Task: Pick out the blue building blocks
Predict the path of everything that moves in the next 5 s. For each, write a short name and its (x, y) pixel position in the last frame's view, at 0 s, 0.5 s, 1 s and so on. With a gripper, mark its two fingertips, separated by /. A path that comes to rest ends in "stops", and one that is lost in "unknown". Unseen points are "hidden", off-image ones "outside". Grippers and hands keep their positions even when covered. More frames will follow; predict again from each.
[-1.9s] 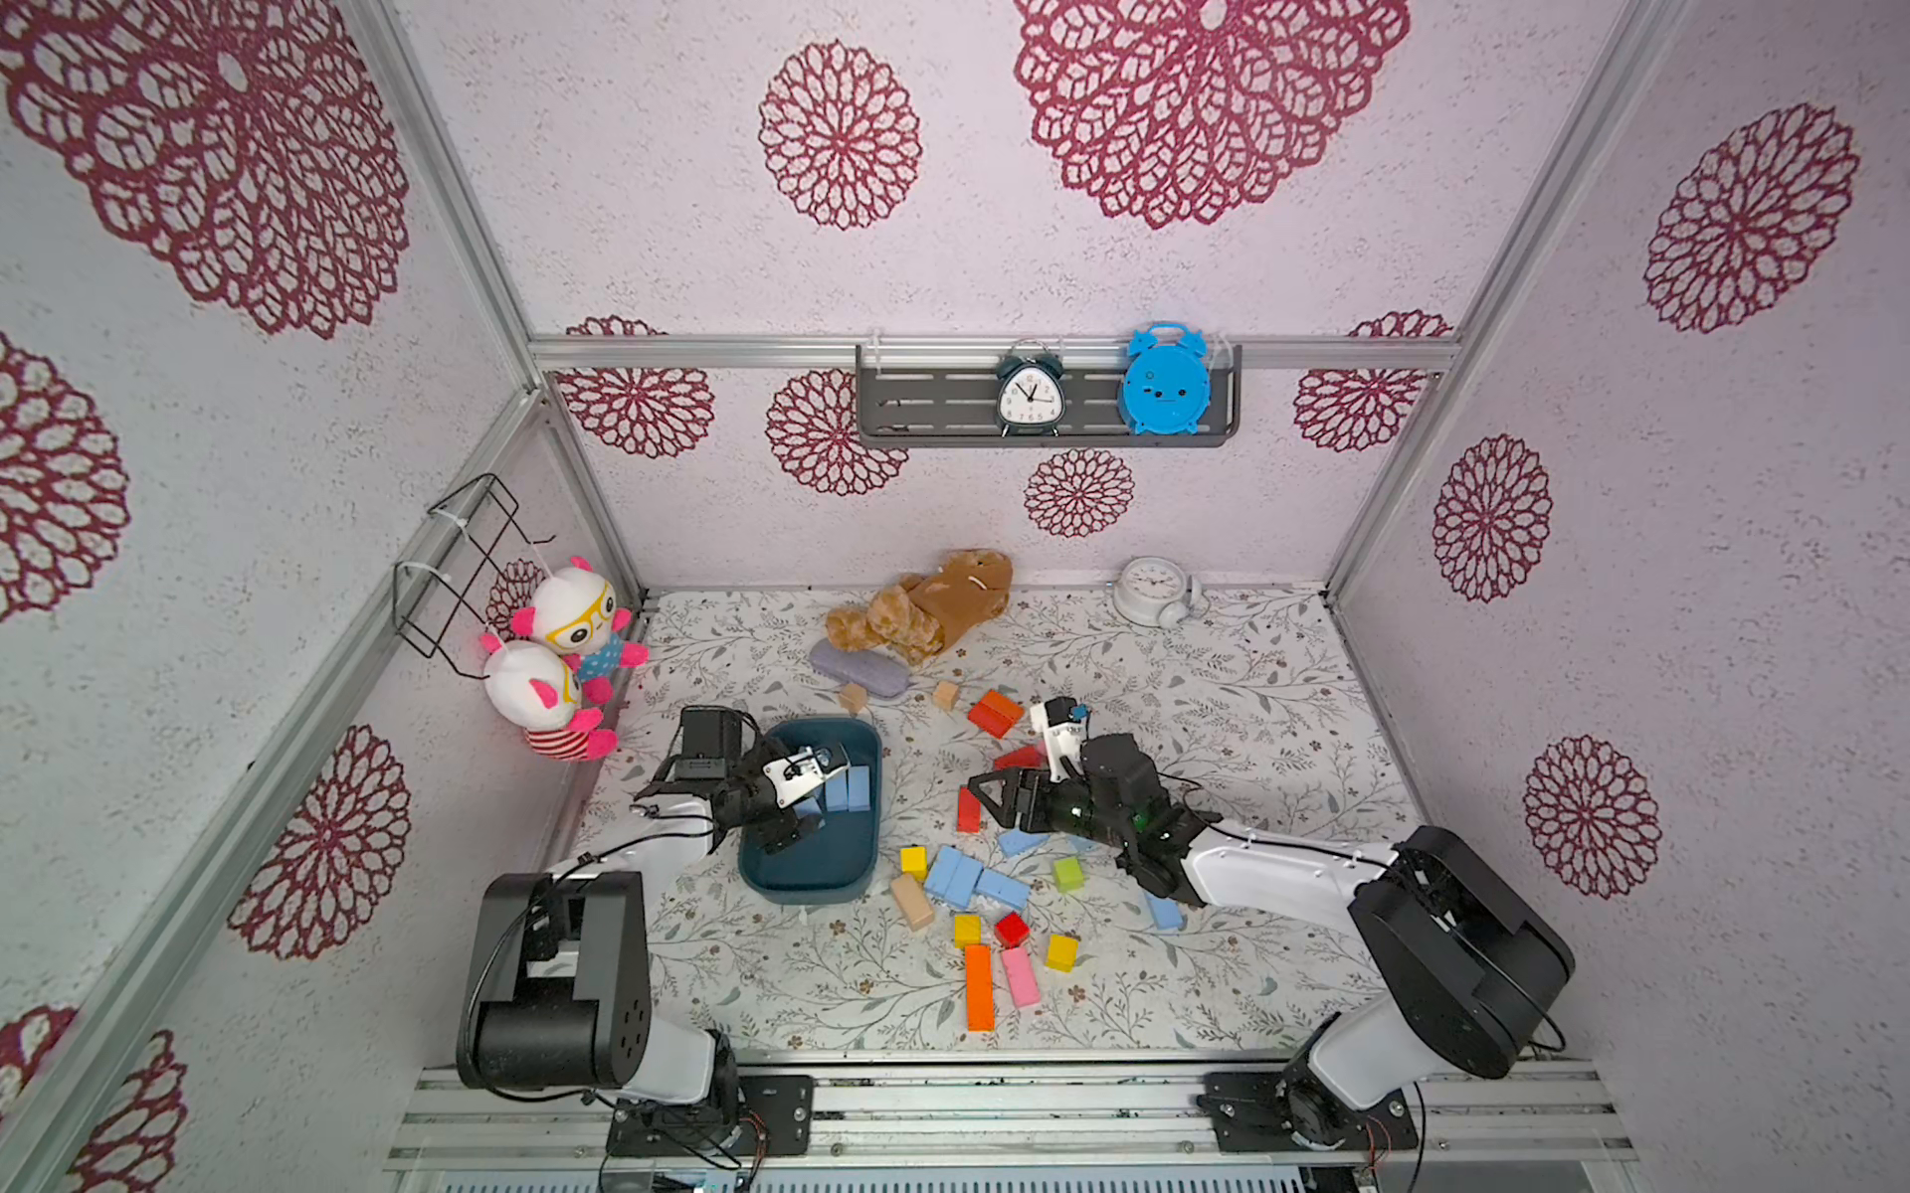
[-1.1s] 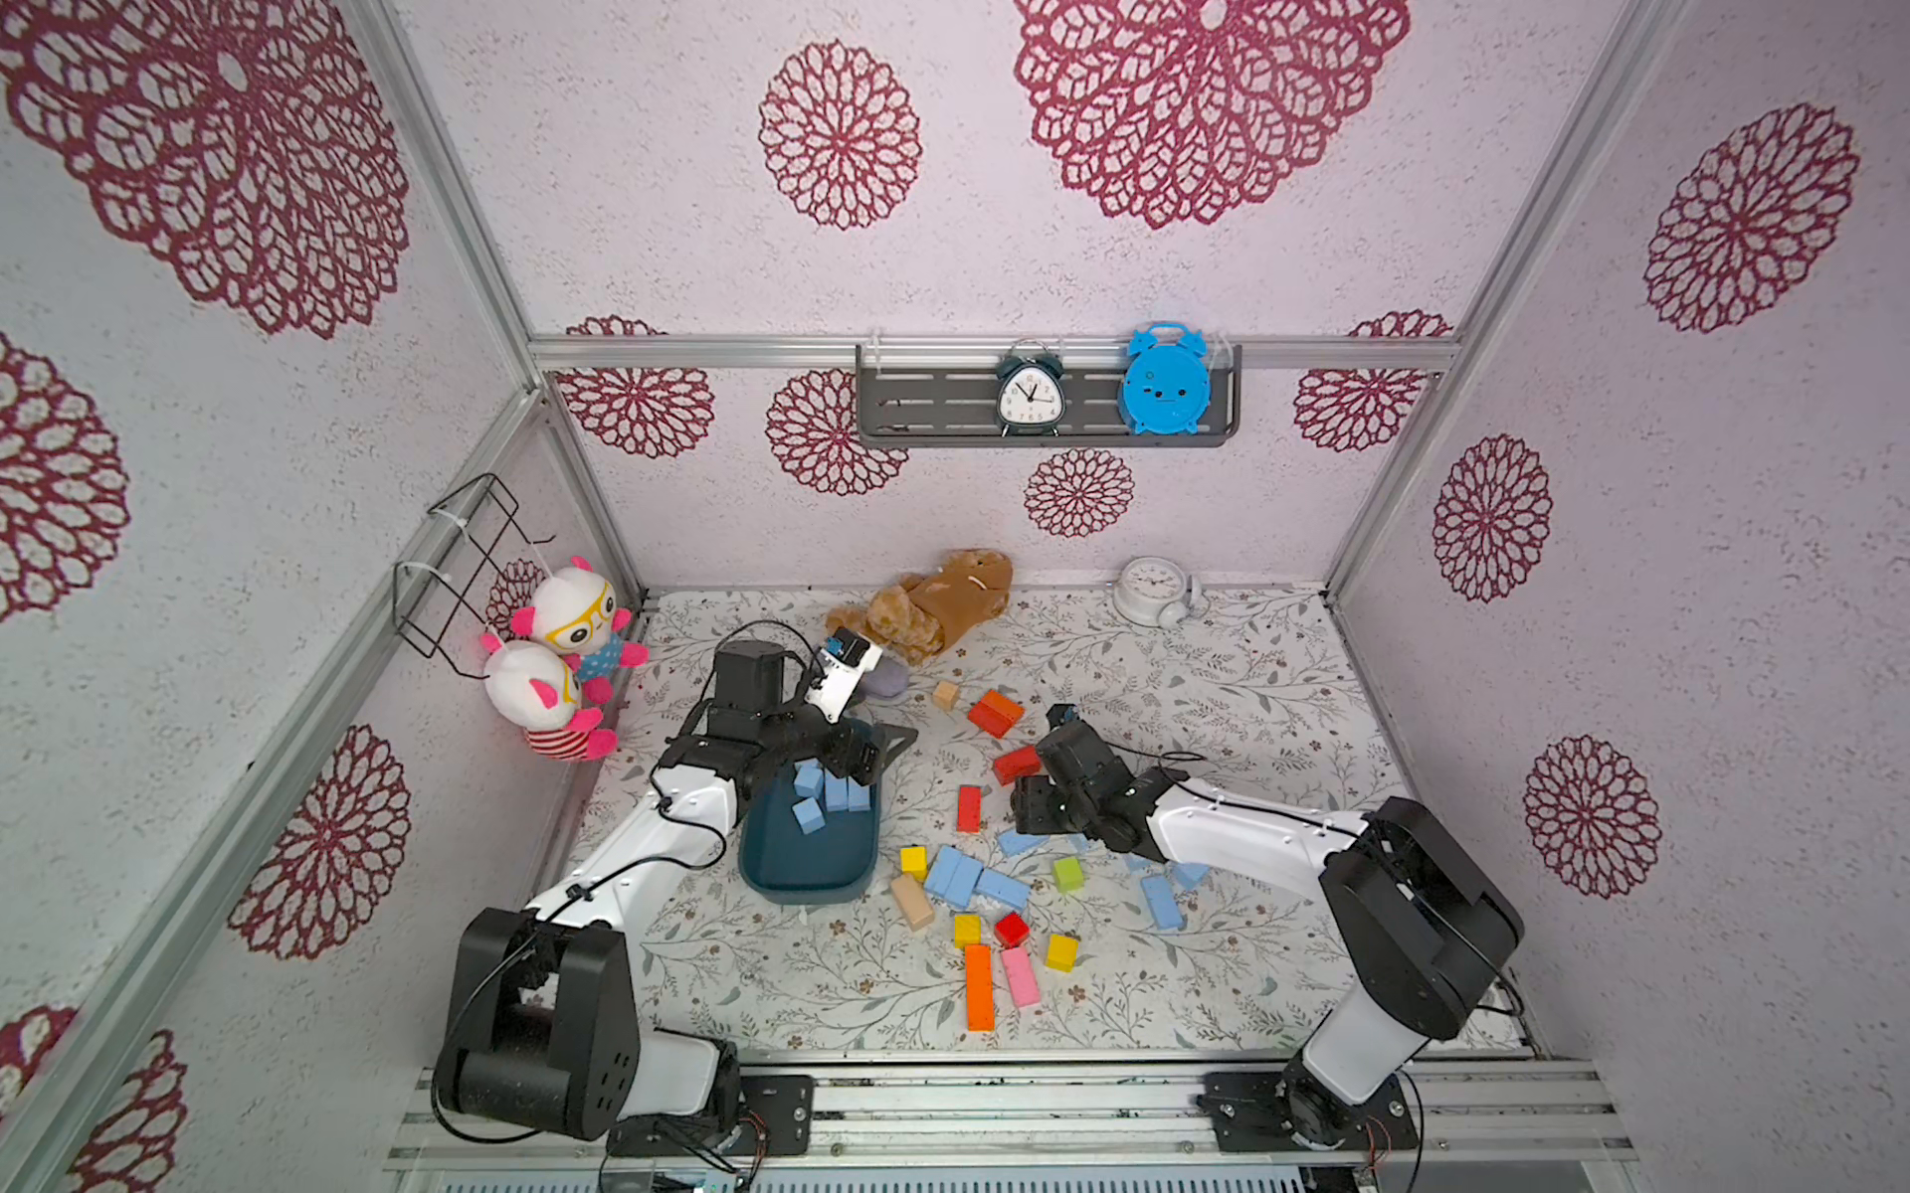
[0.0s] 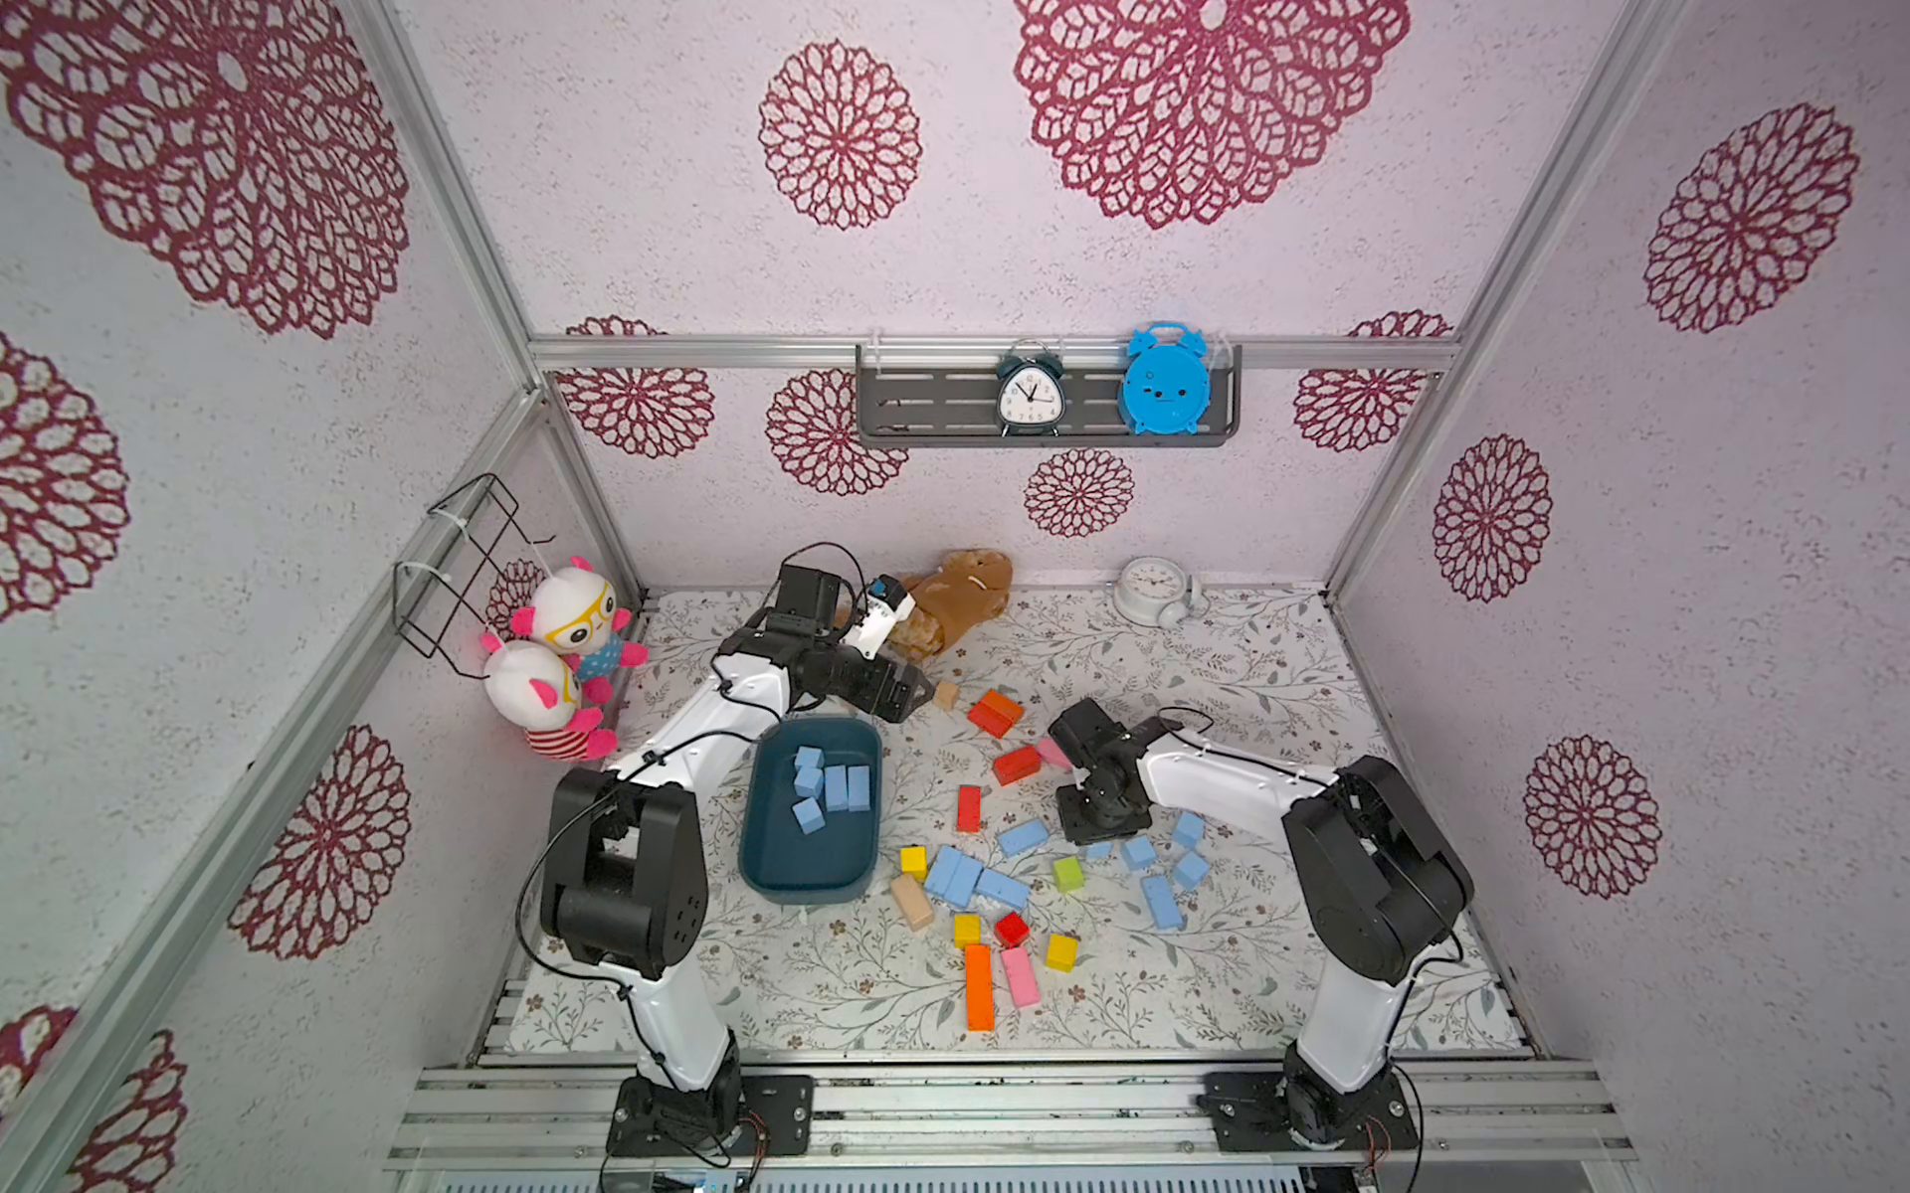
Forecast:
light blue cube: (1098, 850) (1074, 790) (1031, 761) (1005, 752) (997, 754) (988, 749) (902, 784) (853, 813) (851, 834) stops
robot's left gripper: (880, 665)/(931, 693) (917, 702)/(954, 728) (981, 726)/(993, 794) (990, 734)/(1002, 796) (992, 729)/(1005, 775) (988, 739)/(995, 764) (871, 768)/(877, 791) (835, 805)/(842, 834) (840, 762)/(862, 810) (828, 706)/(882, 717) (823, 704)/(878, 707)
robot's right gripper: (1077, 831)/(1100, 828) (1060, 782)/(1079, 786) (1026, 730)/(1038, 737) (994, 729)/(1003, 736) (981, 731)/(988, 739) (990, 733)/(1006, 749) (1052, 760)/(1086, 774) (1058, 789)/(1094, 803) (1050, 788)/(1091, 800) (1159, 815)/(1212, 831) (1169, 819)/(1218, 834)

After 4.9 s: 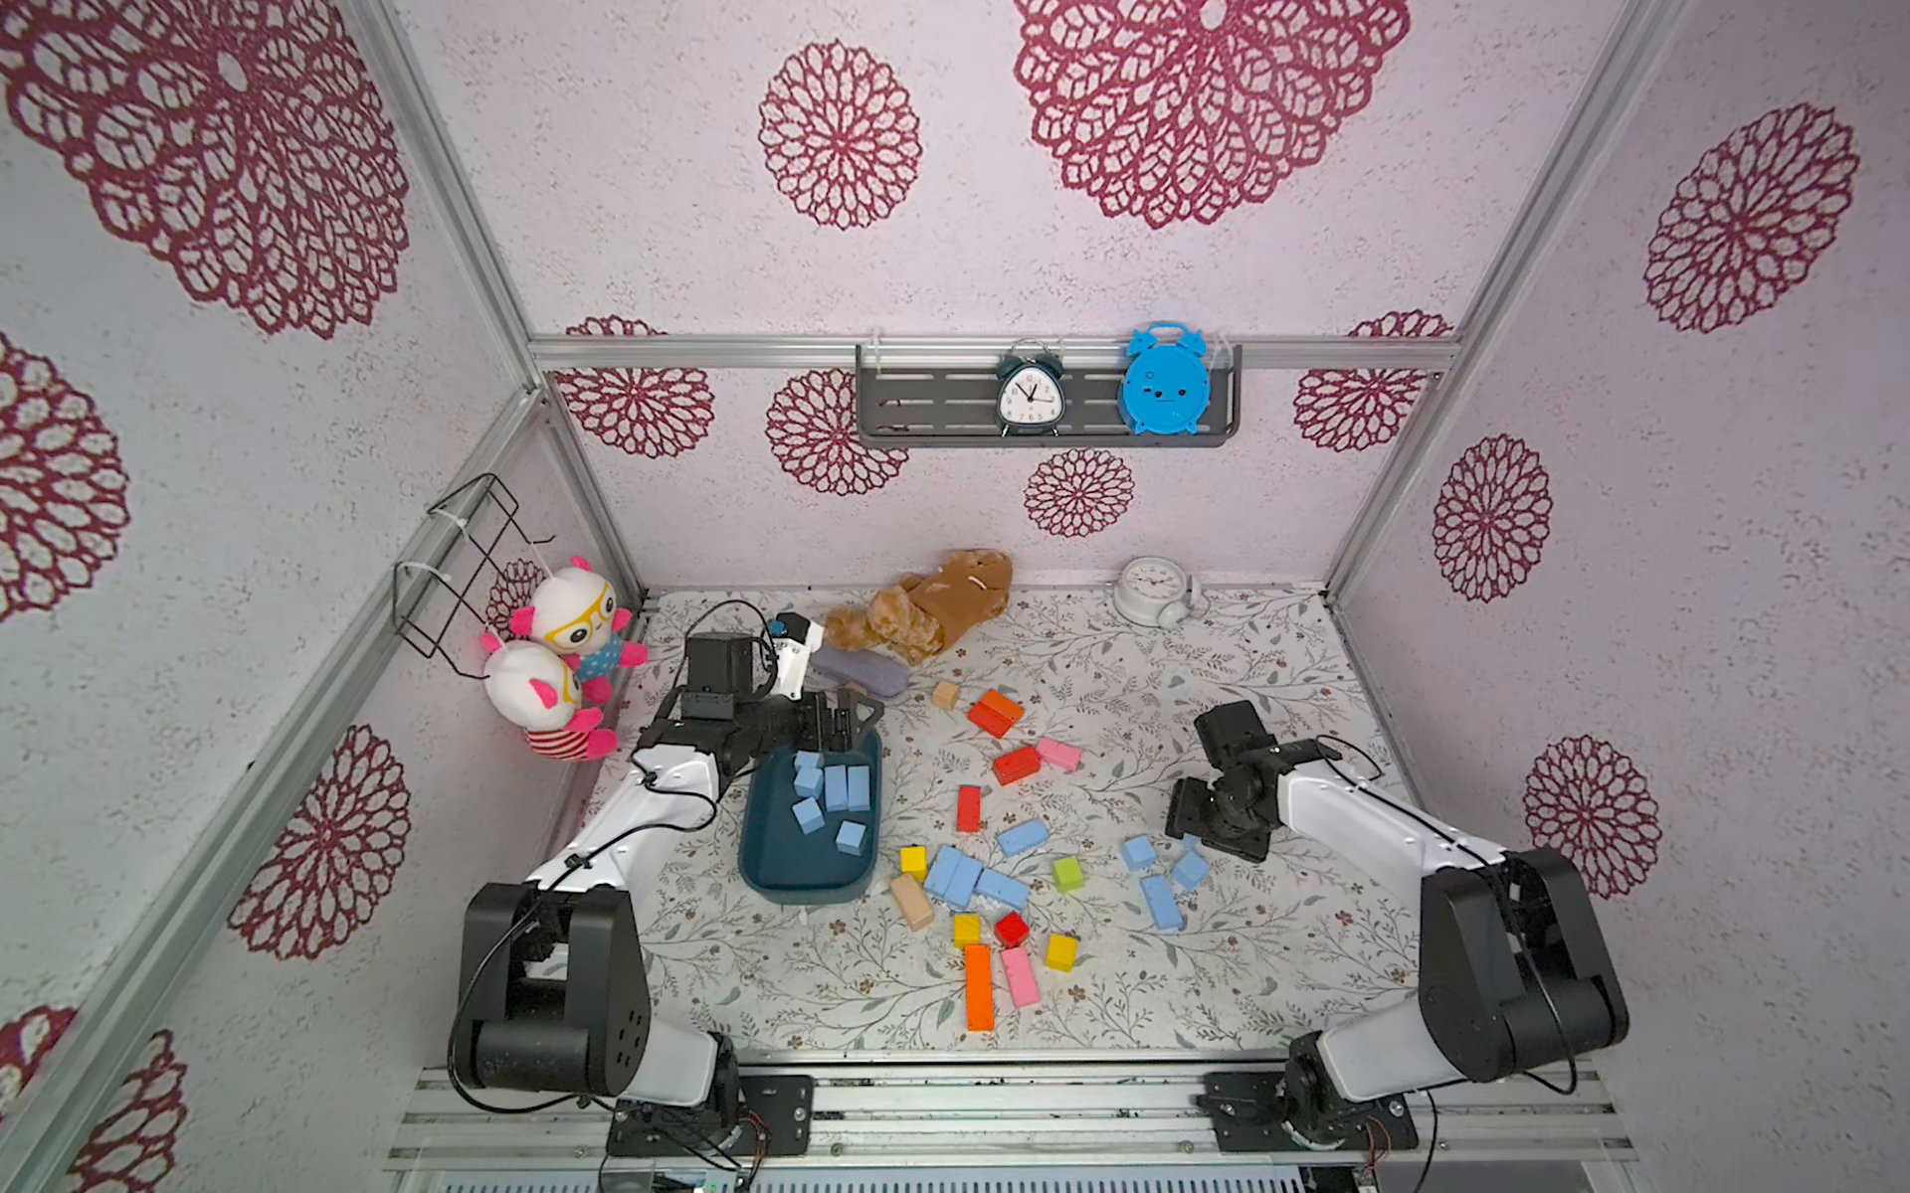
light blue cube: (1188, 829) (1188, 829) (1130, 794) (1075, 743) (1039, 741) (1018, 740) (994, 733) (898, 707) hidden hidden (788, 826)
robot's left gripper: (826, 704)/(880, 709) (820, 707)/(873, 707) (844, 713)/(890, 708) (928, 705)/(949, 698) (989, 725)/(995, 722) (1003, 733)/(1009, 730) (1014, 737)/(1016, 735) (846, 706)/(860, 697) (771, 794)/(793, 785) (755, 792)/(796, 777) (784, 758)/(832, 745)
robot's right gripper: (1173, 827)/(1225, 844) (1174, 826)/(1203, 834) (1153, 796)/(1174, 802) (1064, 740)/(1082, 729) (1023, 751)/(1034, 726) (1010, 756)/(1019, 728) (1008, 761)/(1019, 723) (1013, 767)/(1043, 723) (991, 786)/(1021, 747) (988, 788)/(1018, 755) (1014, 773)/(1054, 761)

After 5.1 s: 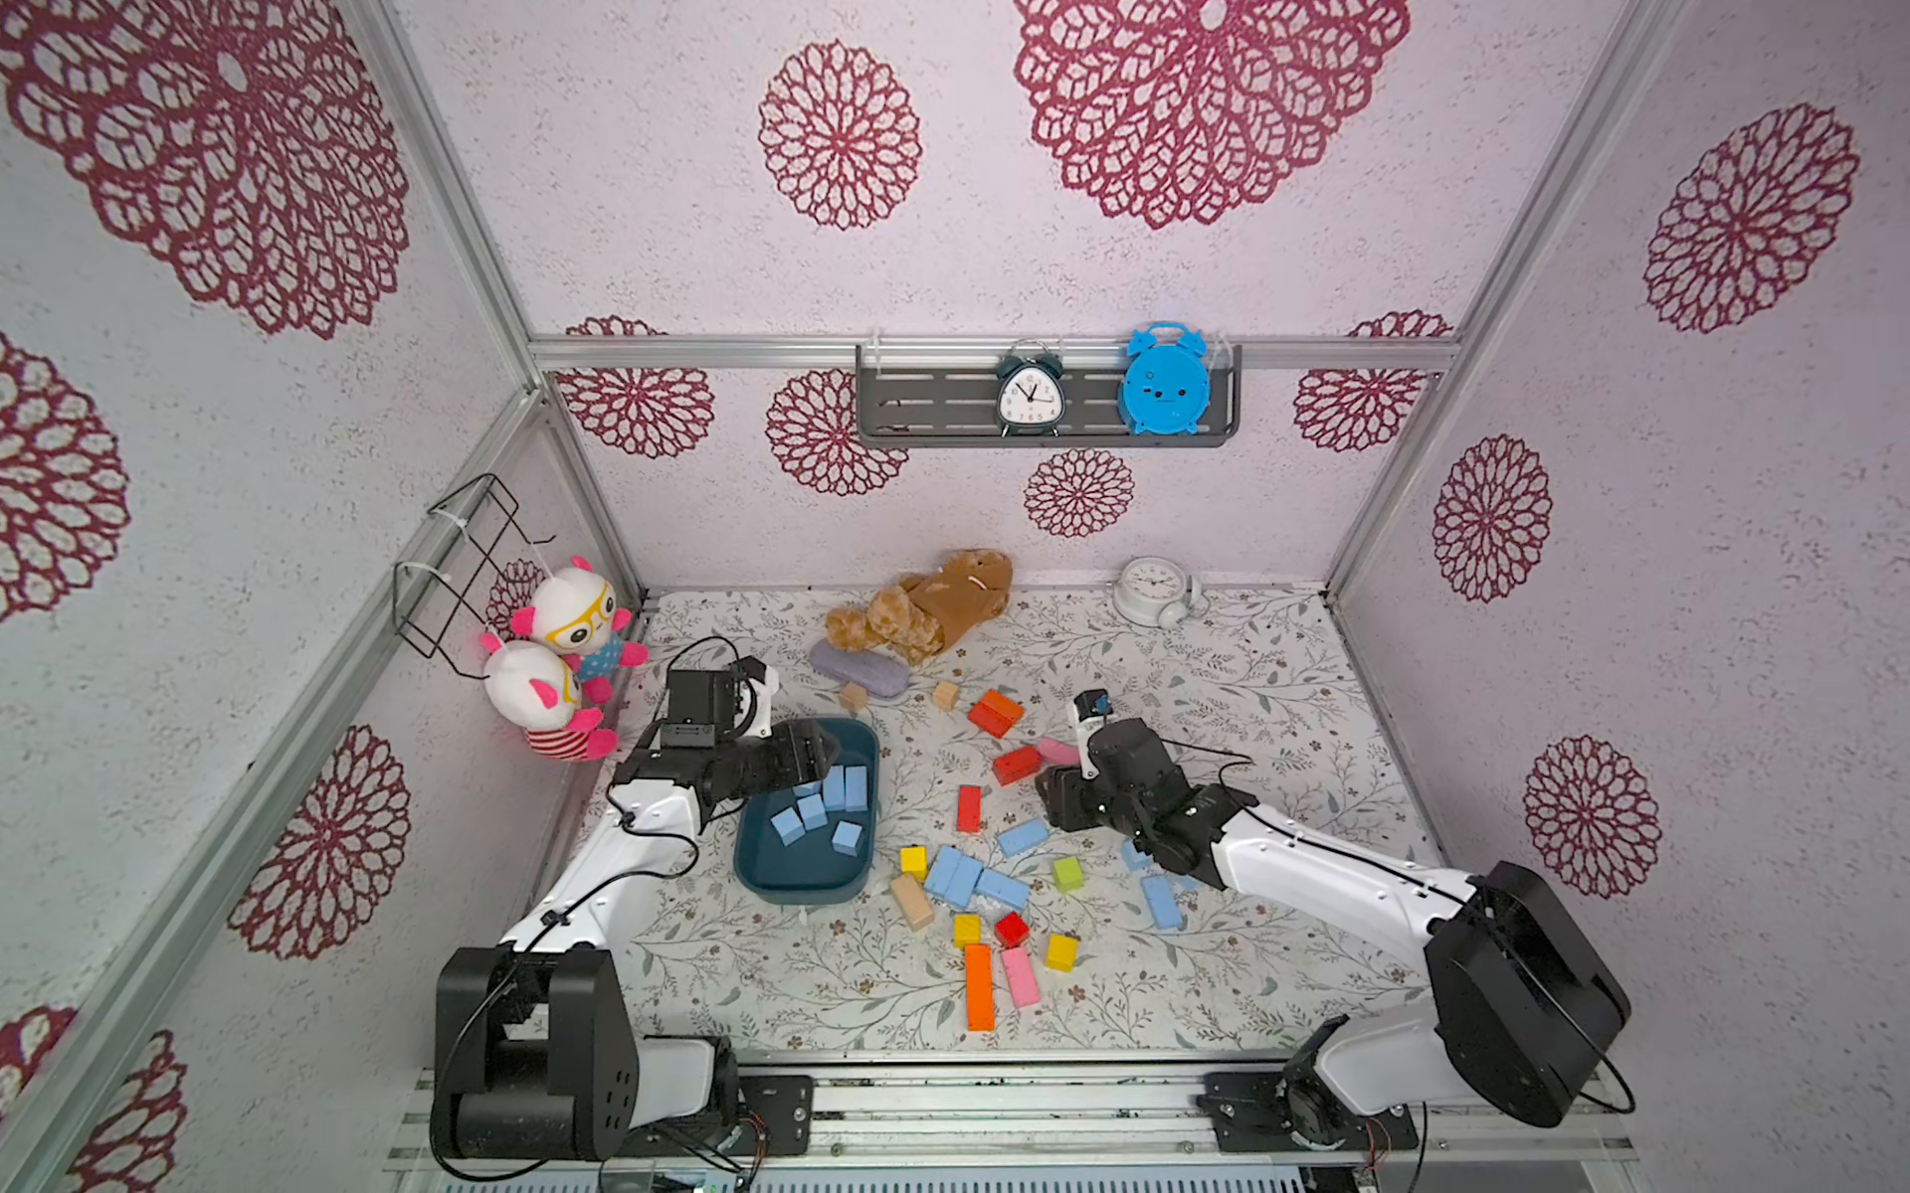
teal plastic bin: (809, 808) (809, 808) (809, 808) (809, 808) (809, 808) (818, 808) (854, 805) stops
light blue cube: (845, 838) (845, 838) (845, 838) (845, 838) (845, 838) (854, 837) (889, 835) stops
light blue cube: (788, 826) (788, 826) (788, 826) (788, 826) (788, 826) (796, 825) (830, 820) stops
light blue cube: (1140, 850) (1140, 850) (1140, 850) hidden hidden hidden hidden hidden (827, 778) hidden hidden
robot's left gripper: (791, 760)/(838, 747) (808, 760)/(850, 744) (804, 760)/(846, 741) (758, 761)/(805, 733) (711, 786)/(758, 750) (748, 795)/(792, 762) (781, 791)/(828, 760) (708, 786)/(753, 745) (714, 783)/(757, 743) (807, 764)/(852, 745) (855, 772)/(901, 764)
robot's right gripper: (1039, 782)/(1079, 776) (1135, 840)/(1186, 845) (1121, 847)/(1165, 848) (1121, 843)/(1145, 843) (963, 737)/(985, 733) (915, 721)/(936, 716) (878, 735)/(899, 729) (827, 764)/(847, 756) (801, 748)/(833, 736) (934, 767)/(970, 759) (1161, 841)/(1211, 854)

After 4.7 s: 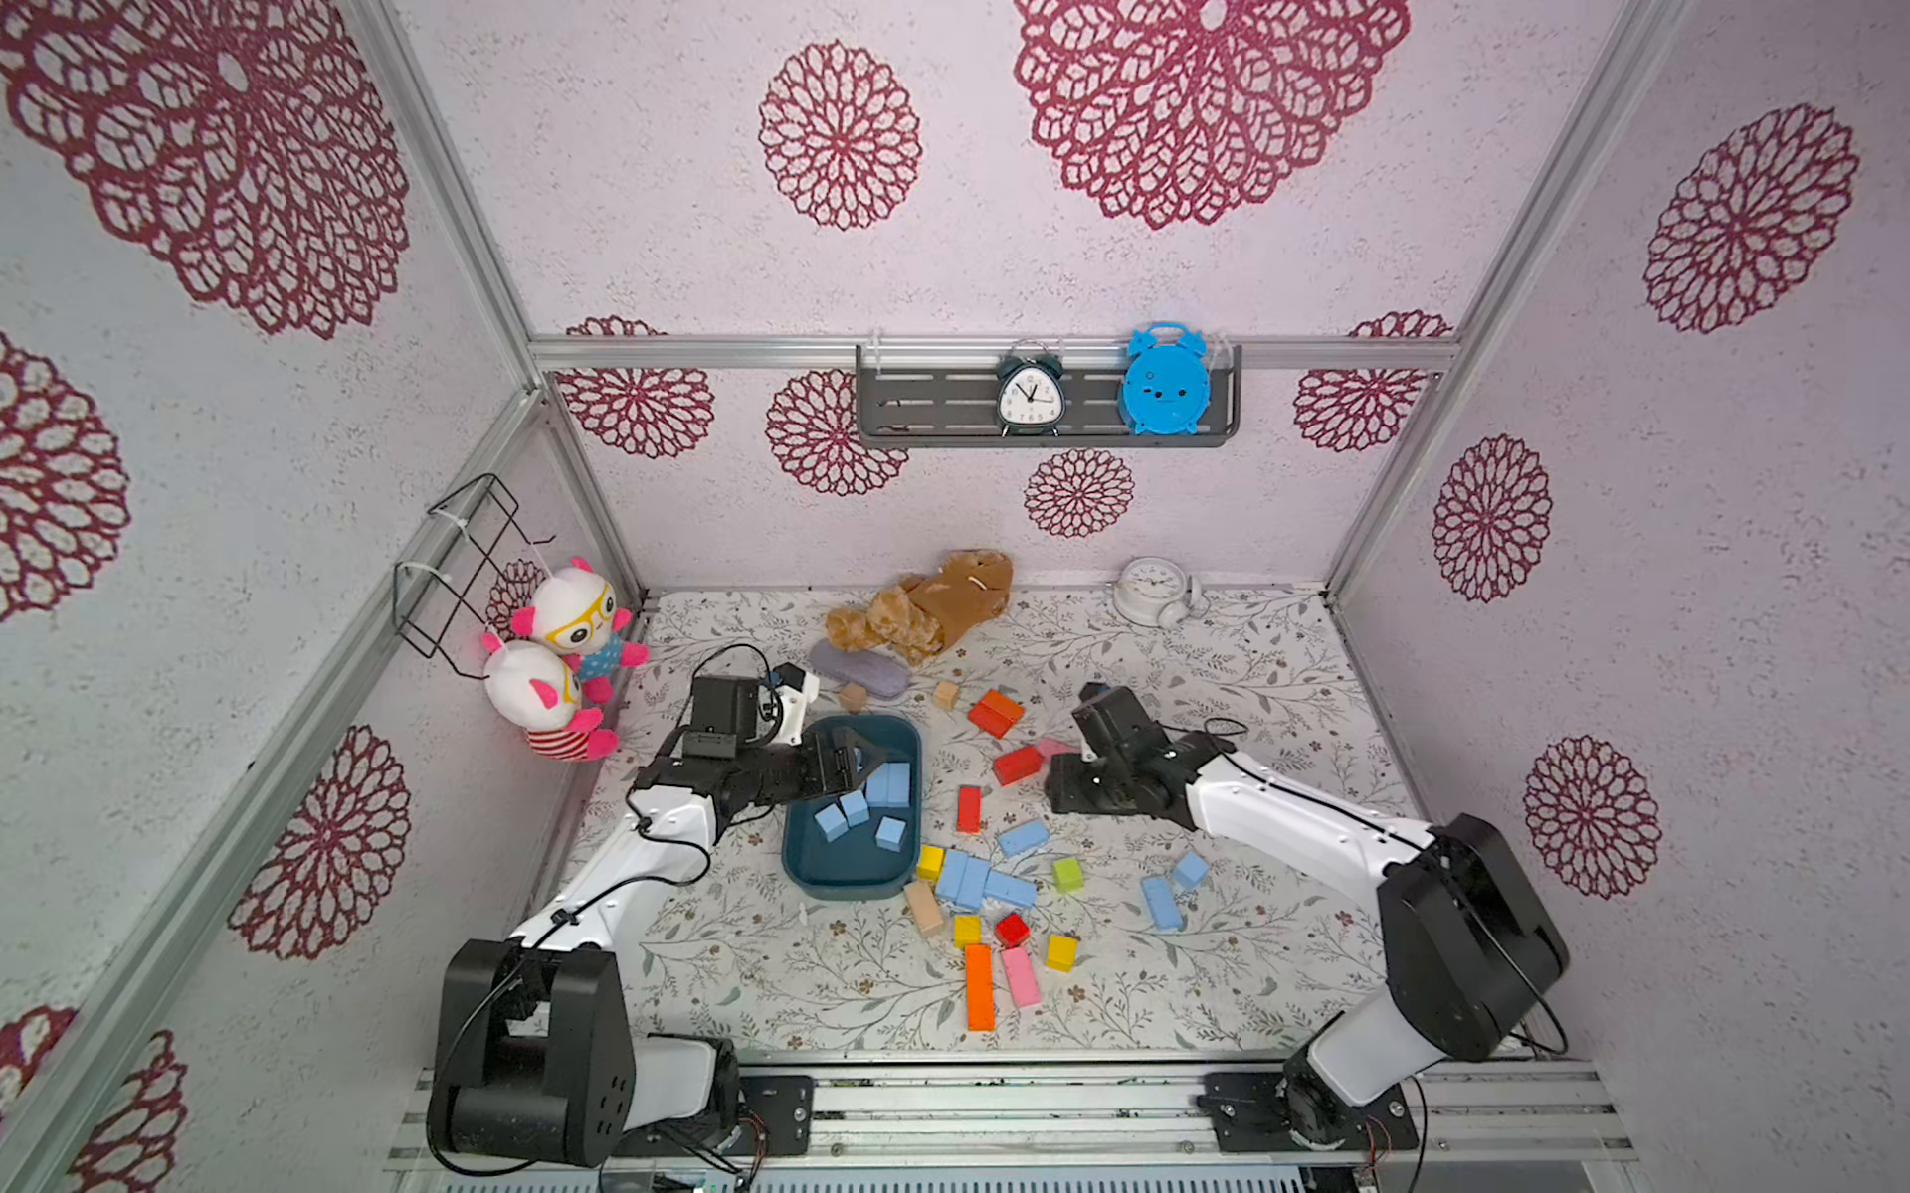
light blue cube: (1191, 868) hidden hidden hidden hidden hidden hidden hidden hidden (874, 814) (874, 814)
robot's left gripper: (837, 769)/(883, 757) (855, 771)/(901, 764) (855, 774)/(902, 766) (855, 775)/(901, 767) (853, 773)/(900, 766) (815, 767)/(866, 753) (724, 767)/(774, 735) (722, 770)/(771, 735) (723, 768)/(771, 734) (786, 758)/(835, 742) (909, 765)/(954, 781)
robot's right gripper: (1043, 789)/(1083, 790) (1181, 865)/(1233, 883) (1171, 860)/(1214, 881) (1152, 852)/(1197, 871) (1169, 868)/(1197, 877) (1144, 824)/(1168, 828) (906, 767)/(927, 757) (869, 807)/(889, 794) (859, 821)/(888, 801) (919, 816)/(951, 800) (1073, 833)/(1108, 834)

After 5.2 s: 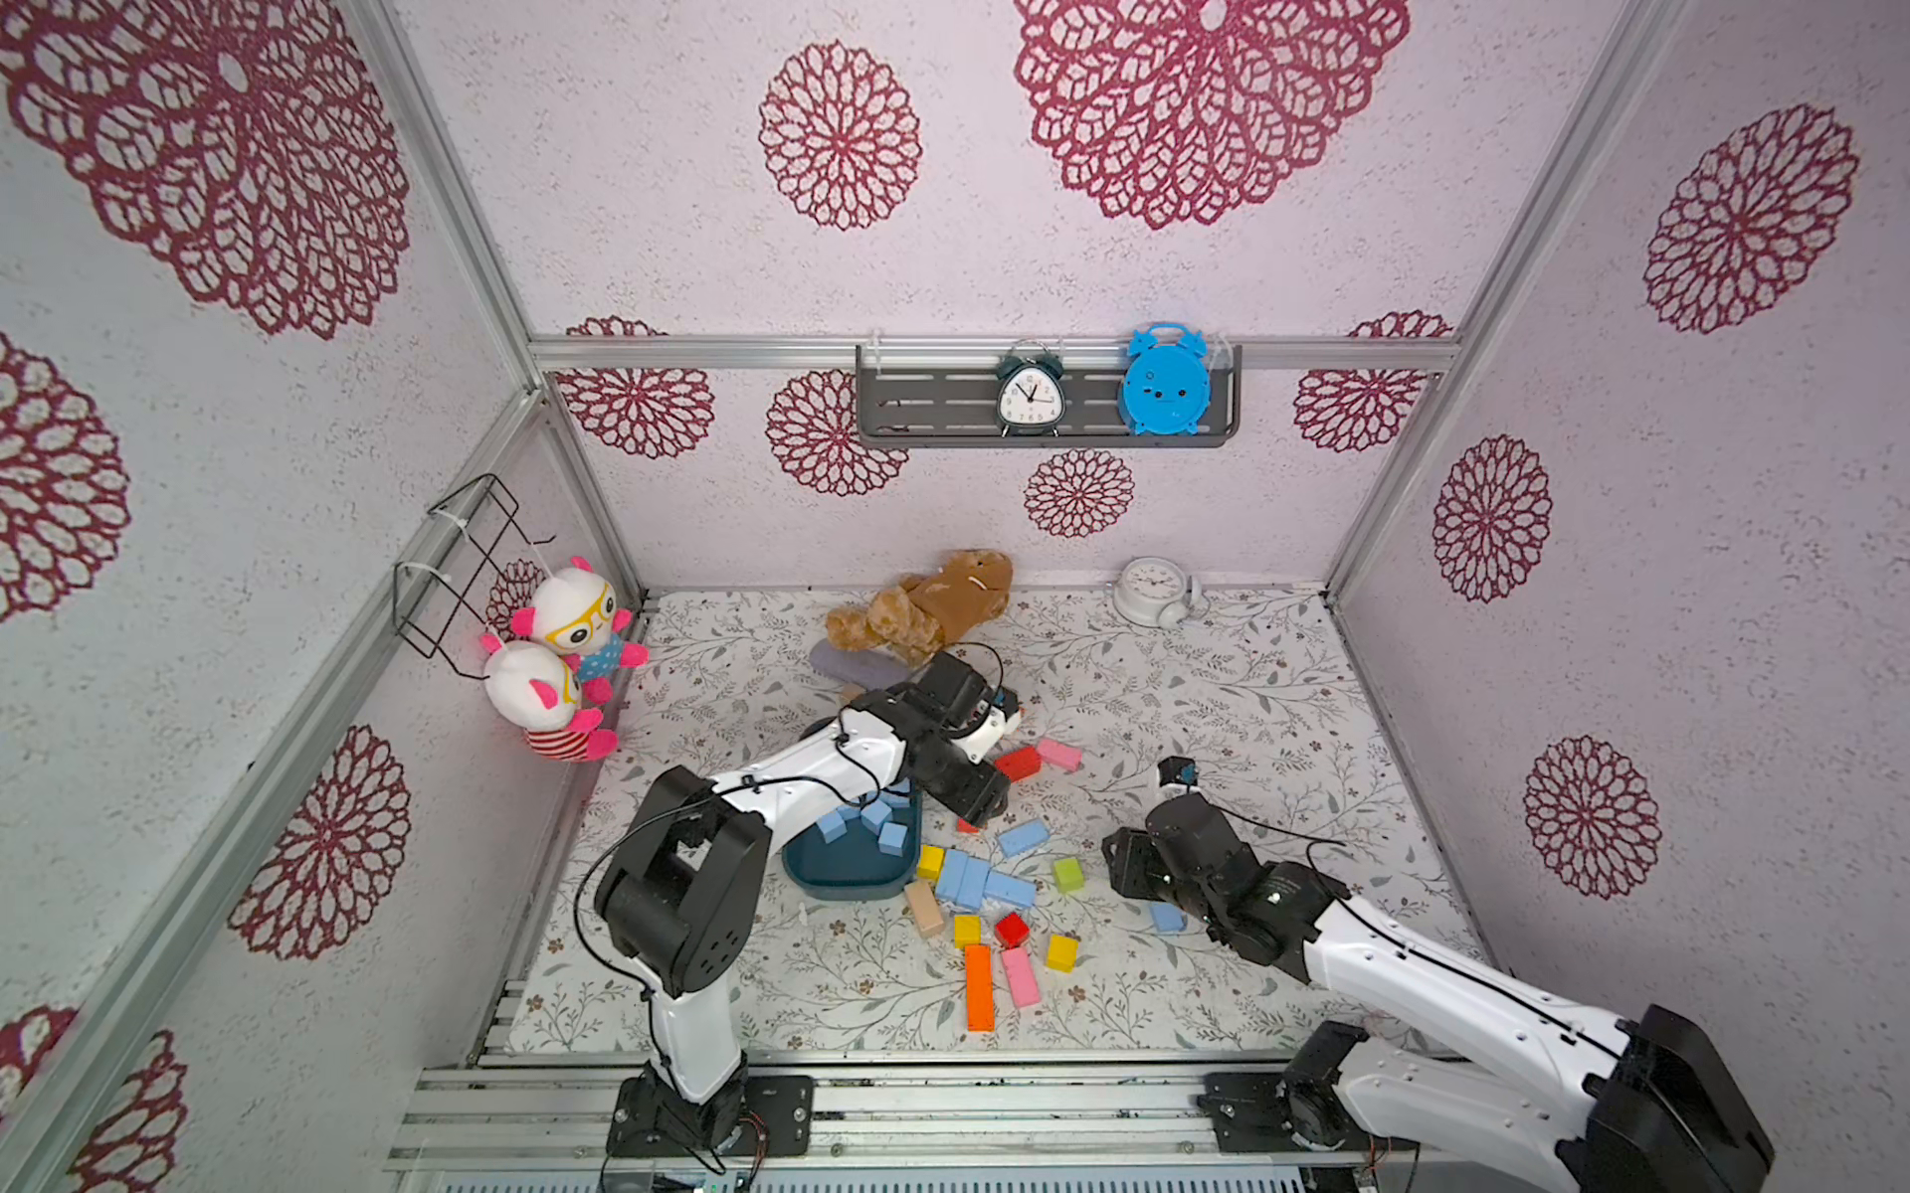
long light blue block: (1021, 838) hidden hidden hidden hidden (874, 781) stops
robot's left gripper: (967, 784)/(1004, 809) (1005, 812)/(1035, 844) (1014, 823)/(1029, 838) (916, 749)/(937, 754) (872, 767)/(892, 762) (885, 770)/(915, 764) (885, 769)/(918, 762) (890, 731)/(935, 742) (936, 762)/(980, 785) stops
robot's right gripper: (1104, 845)/(1138, 849) (1133, 873)/(1166, 881) (1138, 877)/(1167, 885) (1058, 819)/(1087, 824) (981, 800)/(1010, 799) (987, 807)/(1015, 806) (995, 816)/(1024, 815) (1088, 790)/(1122, 792) (1171, 879)/(1210, 885) (1147, 887)/(1185, 891) (1139, 883)/(1162, 885)

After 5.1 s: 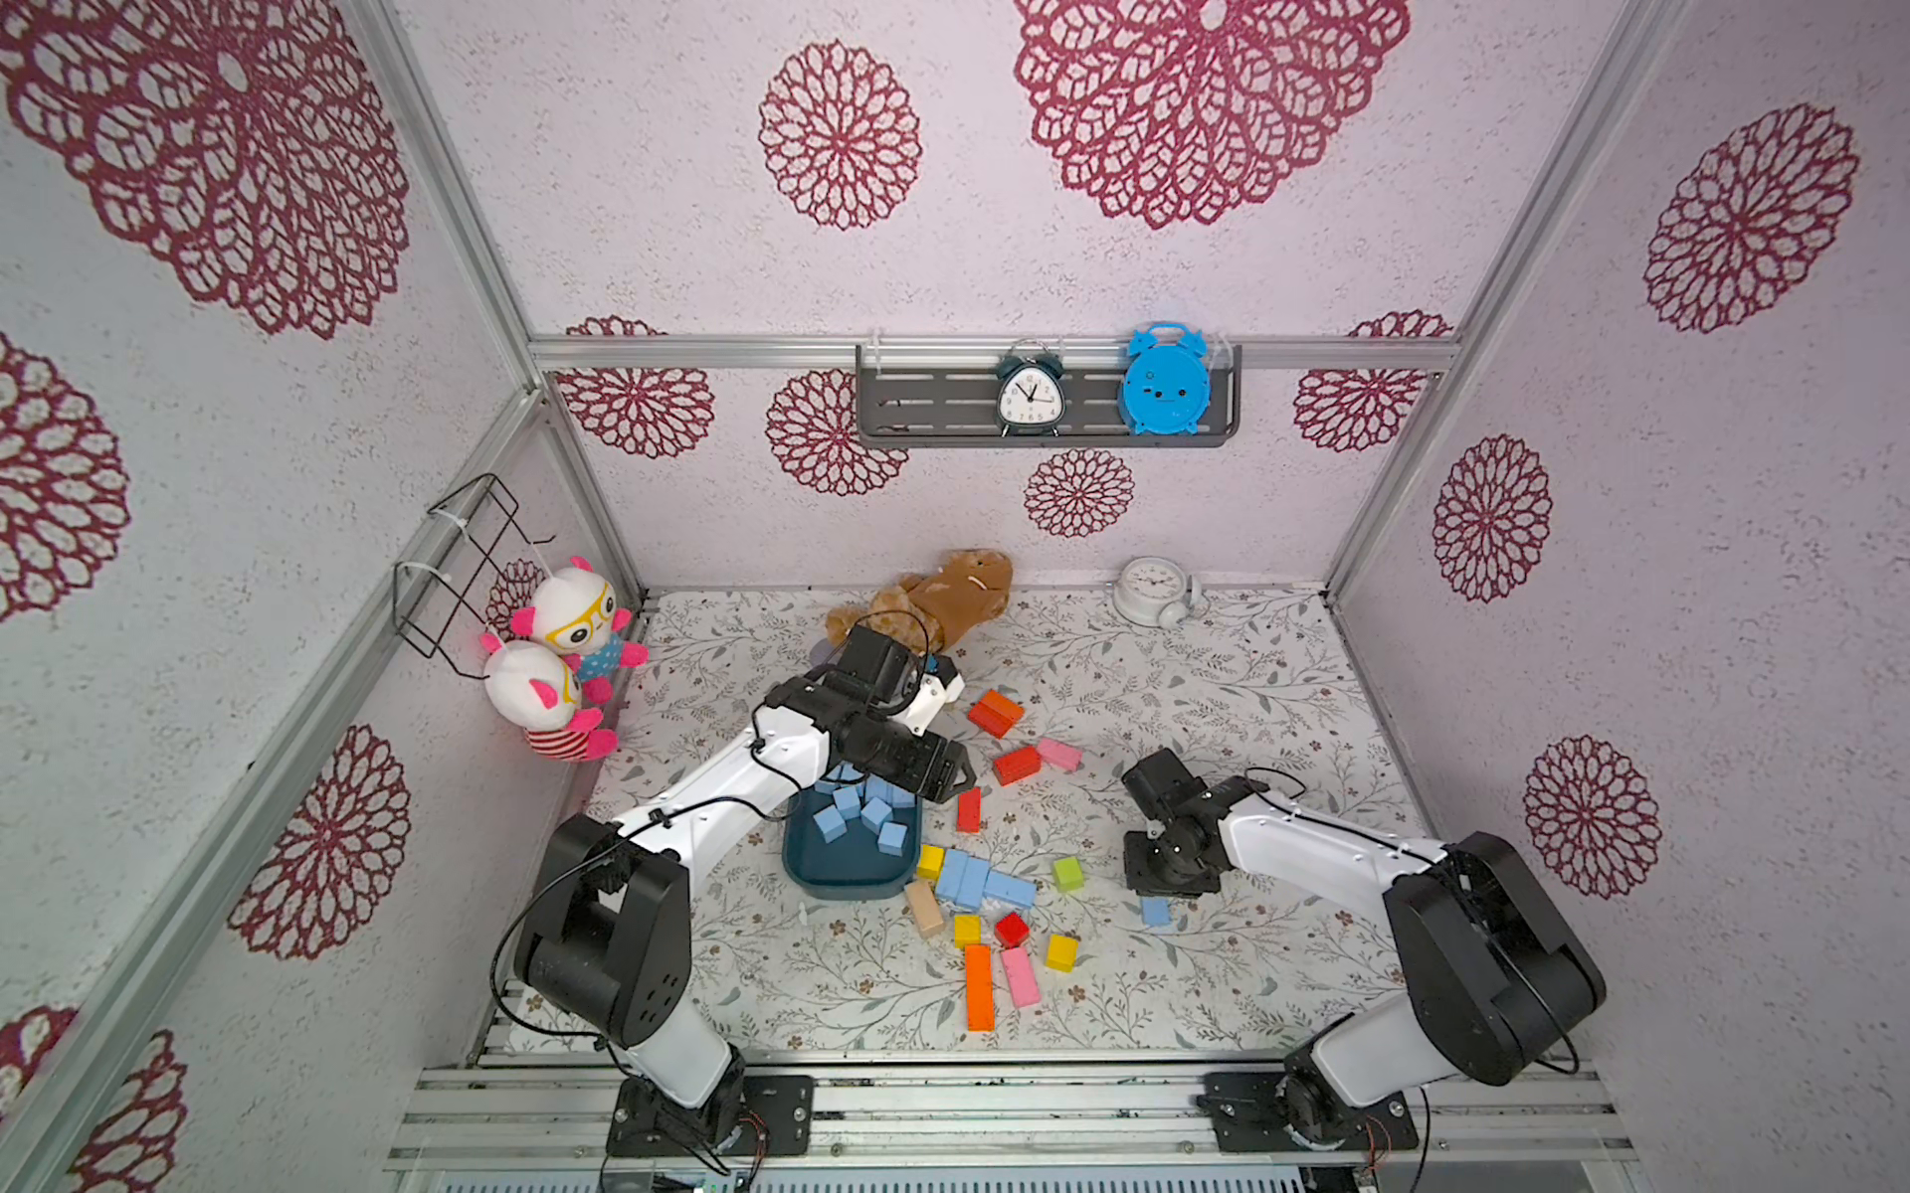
long light blue block: (1155, 898) (1069, 808) (999, 737) (995, 741) (990, 744) (988, 746) (988, 744) (961, 737) (904, 735) (893, 777) (895, 781)
robot's left gripper: (927, 764)/(972, 782) (959, 735)/(995, 751) (977, 733)/(1000, 756) (976, 734)/(995, 759) (995, 754)/(1003, 770) (996, 755)/(1003, 775) (997, 764)/(1004, 779) (985, 749)/(995, 756) (886, 755)/(907, 754) (870, 778)/(897, 773) (869, 778)/(898, 773)
robot's right gripper: (1138, 882)/(1160, 883) (1048, 764)/(1064, 766) (992, 721)/(1000, 716) (985, 734)/(989, 725) (982, 746)/(984, 735) (985, 748)/(987, 737) (988, 742)/(989, 730) (1017, 735)/(1033, 723) (990, 773)/(1022, 766) (968, 758)/(1002, 753) (963, 757)/(997, 752)

